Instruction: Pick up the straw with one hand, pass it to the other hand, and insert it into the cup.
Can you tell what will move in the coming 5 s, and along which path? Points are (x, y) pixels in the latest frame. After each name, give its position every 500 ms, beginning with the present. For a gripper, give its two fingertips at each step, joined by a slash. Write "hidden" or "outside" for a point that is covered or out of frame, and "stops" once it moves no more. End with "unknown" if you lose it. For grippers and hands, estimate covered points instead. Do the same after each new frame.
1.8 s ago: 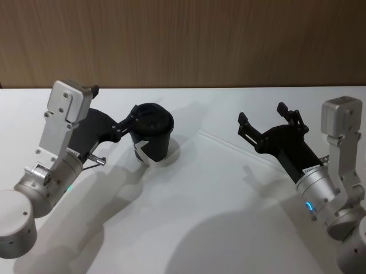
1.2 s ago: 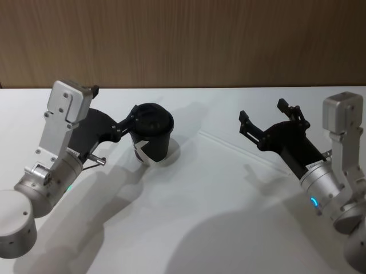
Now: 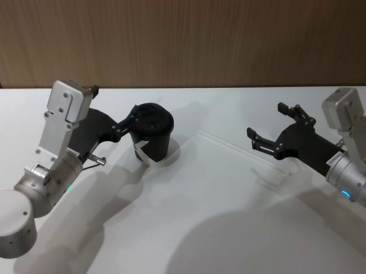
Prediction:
robot's right gripper: (250, 130)/(280, 106) (251, 140)/(279, 115) (249, 151)/(274, 125) (244, 153)/(267, 127) (246, 151)/(268, 127) (249, 152)/(271, 128) (249, 156)/(269, 132) (248, 159)/(267, 136) (246, 160)/(264, 140) (251, 159)/(260, 148) (258, 157)/(259, 156)

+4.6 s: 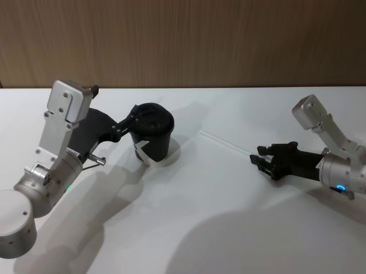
white straw: (244, 152) (248, 151) (246, 150) (239, 124) (231, 97) (218, 81) (203, 77) (193, 75) (191, 74) stops
robot's left gripper: (97, 88)/(135, 107) (97, 88)/(135, 107) (97, 88)/(135, 107) (97, 88)/(135, 107) (97, 88)/(135, 107) (97, 88)/(135, 107) (97, 88)/(135, 107) (95, 81)/(134, 100) (97, 65)/(137, 81) (108, 64)/(144, 76) (121, 60)/(151, 65)
robot's right gripper: (252, 158)/(259, 150) (258, 157)/(259, 156) (257, 154)/(257, 153) (259, 124)/(260, 123) (250, 98)/(251, 98) (231, 92)/(232, 91) (214, 90)/(214, 89) (207, 88)/(208, 87) stops

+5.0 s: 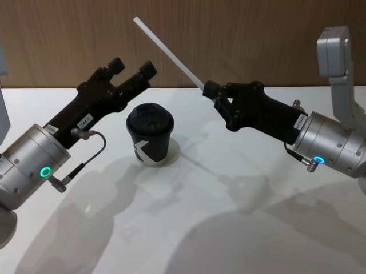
white straw: (189, 73) (189, 73) (189, 73) (189, 73) (189, 73) (189, 73) (188, 73) (188, 73) (187, 73) (181, 71) (169, 63)
robot's left gripper: (121, 60)/(151, 65) (130, 58)/(153, 53) (137, 58)/(155, 47) (145, 57)/(160, 45) (150, 54)/(164, 41) (160, 51)/(173, 39) (169, 45)/(179, 36) (168, 39)/(171, 36) (165, 37)/(166, 36) (161, 37)/(161, 36) (154, 28)/(154, 27)
robot's right gripper: (205, 86)/(206, 86) (205, 86)/(206, 86) (205, 87)/(206, 86) (205, 87)/(206, 86) (205, 87)/(206, 86) (205, 87)/(206, 86) (205, 87)/(206, 86) (205, 87)/(206, 86) (205, 86)/(206, 85) (198, 90)/(207, 80) (192, 96)/(212, 74)

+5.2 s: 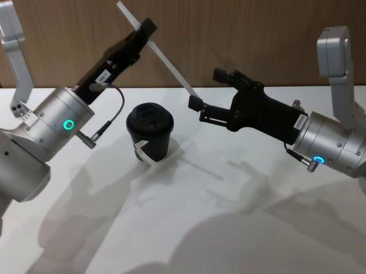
white straw: (164, 59) (149, 56) (129, 56) (124, 60) (124, 62) (128, 64) (131, 66) (133, 67) (136, 72) (139, 80) (142, 88)
robot's left gripper: (150, 23)/(151, 23) (139, 16)/(140, 17) (127, 21)/(128, 22) (120, 25)/(122, 25) (121, 26)/(123, 27) (125, 28)/(126, 29) (127, 31)/(129, 32) (131, 33)/(132, 33) (133, 35)/(134, 35) (138, 41)/(139, 42) (141, 51)/(143, 51)

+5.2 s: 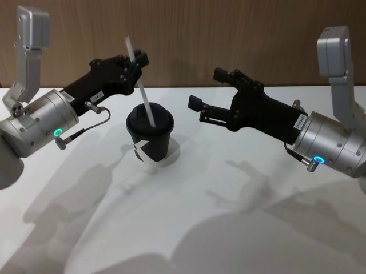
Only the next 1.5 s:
white straw: (143, 91) (150, 116) (150, 119) (150, 119)
robot's left gripper: (141, 54)/(145, 56) (137, 55)/(153, 63) (126, 52)/(156, 68) (118, 63)/(151, 80)

